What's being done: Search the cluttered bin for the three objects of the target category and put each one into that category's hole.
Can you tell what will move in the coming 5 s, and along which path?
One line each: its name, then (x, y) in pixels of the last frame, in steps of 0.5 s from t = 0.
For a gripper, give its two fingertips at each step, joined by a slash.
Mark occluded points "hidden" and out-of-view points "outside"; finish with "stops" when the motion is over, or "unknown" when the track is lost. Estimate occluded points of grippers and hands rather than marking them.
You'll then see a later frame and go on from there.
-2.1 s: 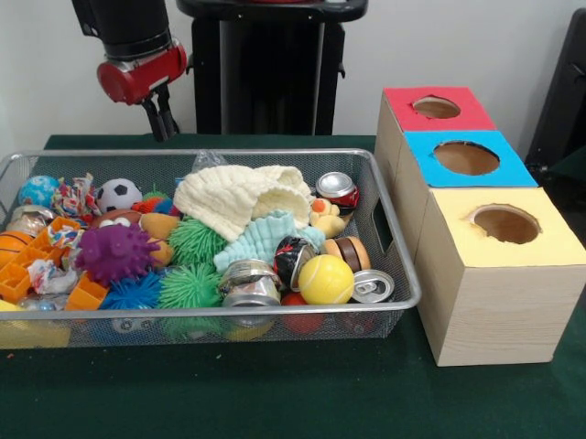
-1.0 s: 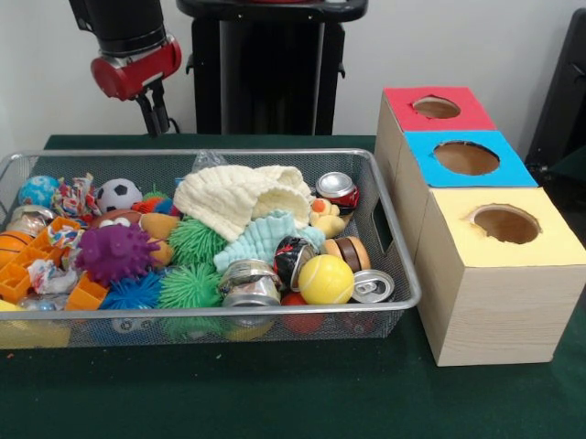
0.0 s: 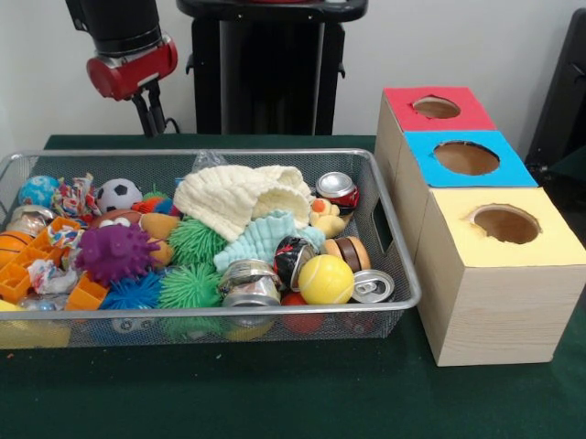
gripper: (157, 135)/(157, 135) (141, 129)/(141, 129) (136, 130)/(136, 130) (123, 135)/(123, 135) (125, 144)/(125, 144) (146, 165)/(146, 165) (144, 181)/(144, 181) (127, 192)/(127, 192) (102, 205)/(102, 205) (86, 220)/(86, 220) (83, 238)/(83, 238)

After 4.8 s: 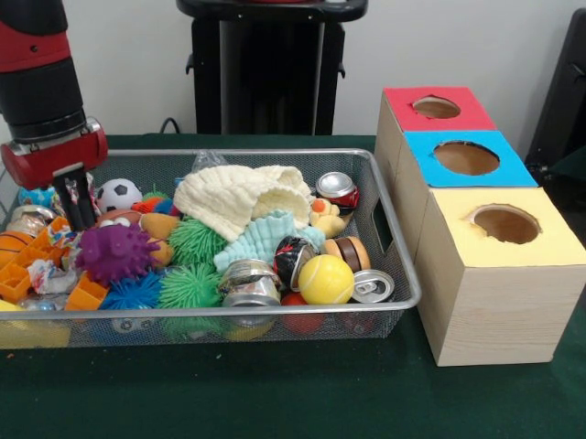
crumpled colorful paper: (50, 276) (50, 276) (50, 276) (50, 276) (47, 280) (45, 284) (45, 284) (38, 287) (38, 284) stops
gripper: (83, 231)/(83, 231) (85, 243)/(82, 245) (96, 237)/(65, 251) (92, 241)/(60, 255) (94, 260)/(62, 275) (95, 265)/(64, 281) (94, 266)/(63, 282) (87, 270)/(56, 286) (78, 282)/(45, 298) (69, 289)/(33, 306) (65, 299)/(29, 316)

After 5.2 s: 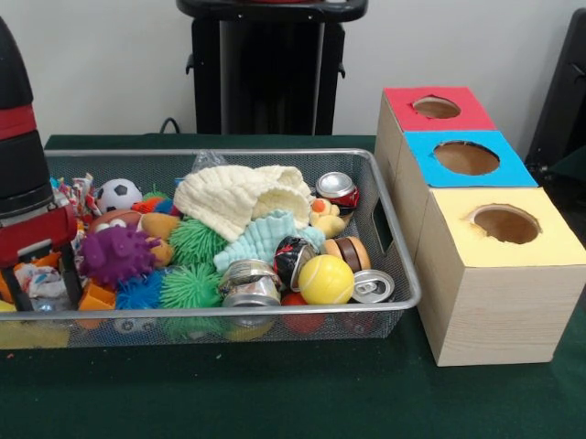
crushed clear plastic bottle: (48, 305) (47, 307) (46, 307) (45, 307) (51, 304) (54, 296) stops
crumpled colorful paper: (40, 282) (42, 281) (43, 281) (44, 280) (49, 271) (48, 256) stops
gripper: (68, 303)/(32, 320) (67, 312)/(31, 328) (65, 316)/(33, 330) (63, 317)/(35, 330) (62, 313)/(41, 322) (68, 272)/(68, 272) (58, 233)/(58, 233) (50, 223)/(35, 229) (50, 215)/(9, 230) (45, 227)/(3, 241) (67, 261)/(28, 275)

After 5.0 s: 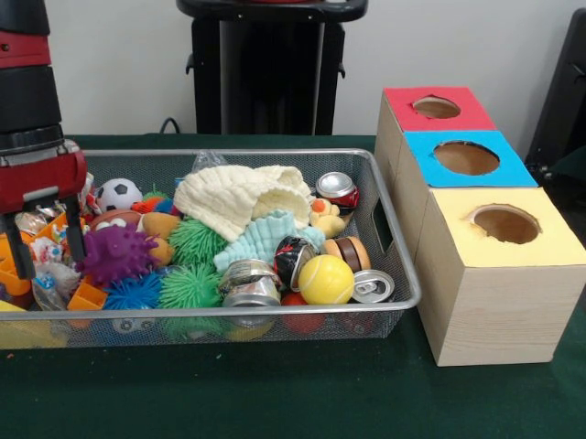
crushed clear plastic bottle: (54, 294) (54, 294) (55, 295) (56, 295) (55, 296) (51, 301) (55, 308) (55, 308) (55, 308) (54, 305) (52, 275)
crumpled colorful paper: (48, 253) (48, 253) (49, 253) (50, 253) (51, 253) (52, 260) (49, 268) (49, 268) (48, 268) (49, 266) (51, 261)
gripper: (69, 263)/(30, 277) (81, 268)/(44, 282) (86, 277)/(50, 292) (77, 281)/(42, 295) (74, 284)/(39, 298) (64, 293)/(29, 305) (68, 299)/(33, 310) (67, 299)/(33, 311) (62, 300)/(33, 309) (62, 300)/(33, 309) (54, 263)/(41, 268)

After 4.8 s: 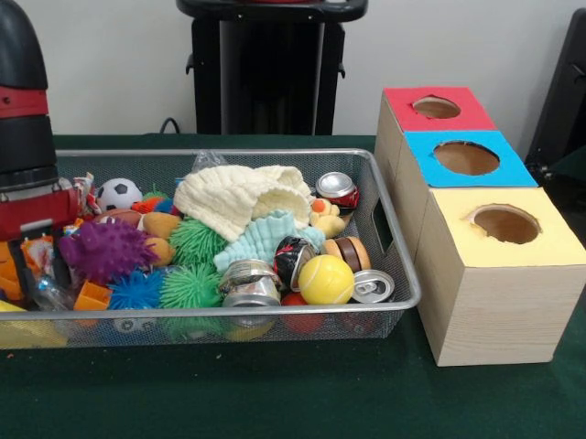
crushed clear plastic bottle: (53, 299) (49, 252) (42, 223) (59, 210) (102, 210) (132, 178) (174, 146) (245, 116) (308, 92) (375, 67) (439, 57)
gripper: (58, 290)/(35, 298) (47, 235)/(34, 240) (38, 199)/(24, 204) (58, 189)/(45, 194) (105, 190)/(94, 194) (126, 161)/(116, 165) (175, 123)/(166, 128) (250, 96)/(242, 101) (318, 70)/(312, 74) (388, 42)/(382, 46) (449, 33)/(444, 36)

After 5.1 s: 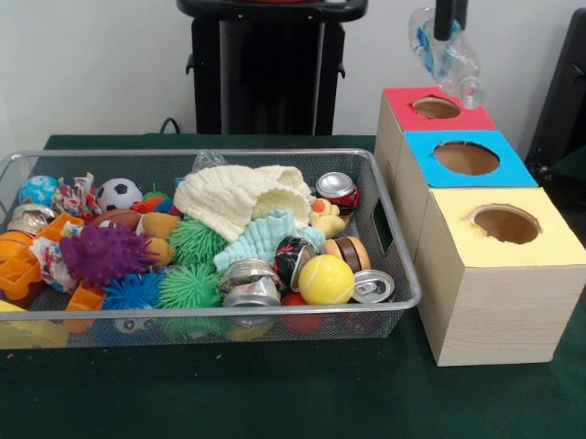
crushed clear plastic bottle: (445, 57) (503, 90) (475, 123) (444, 146) (419, 160) (421, 158) (443, 147) (443, 141) (447, 137) (461, 132) (468, 125)
gripper: (463, 33)/(458, 37) (515, 66)/(510, 68) (485, 101)/(480, 103) (448, 125)/(443, 128) (425, 142)/(420, 145) (433, 139)/(428, 142) (457, 126)/(453, 129) (452, 121)/(449, 123) (453, 118)/(451, 120) (472, 112)/(470, 113) (480, 104)/(478, 105)

